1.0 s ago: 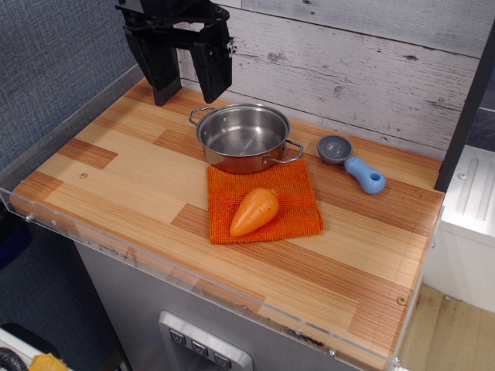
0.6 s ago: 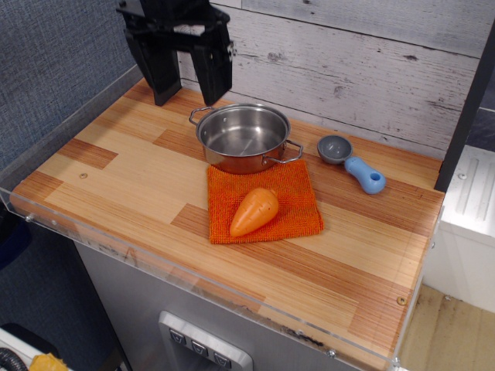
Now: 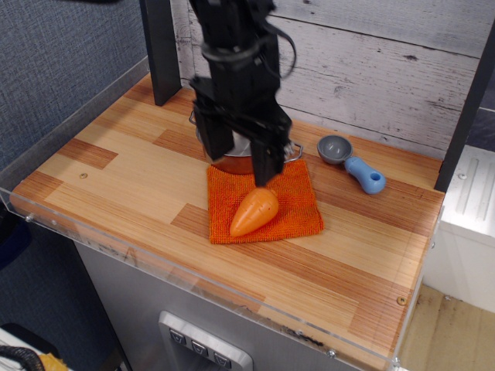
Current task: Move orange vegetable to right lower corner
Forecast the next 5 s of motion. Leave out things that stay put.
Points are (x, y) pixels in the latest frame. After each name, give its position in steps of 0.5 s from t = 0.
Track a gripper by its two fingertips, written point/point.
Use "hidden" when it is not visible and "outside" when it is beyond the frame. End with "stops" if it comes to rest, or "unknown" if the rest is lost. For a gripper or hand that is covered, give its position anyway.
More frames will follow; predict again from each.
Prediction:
orange toy carrot: (255, 211) (256, 212) (244, 209) (248, 198) (261, 181) (344, 203) (384, 237) (373, 262) (376, 264) stops
black robot gripper: (215, 160)/(261, 185) (232, 201)/(278, 229) (224, 215)/(258, 235) (230, 205)/(263, 224) (242, 186)/(277, 208) (323, 204)/(358, 234) (360, 236)/(393, 270) (345, 260)/(383, 296) (340, 260)/(386, 300) (338, 248)/(388, 289) (336, 229)/(391, 271)

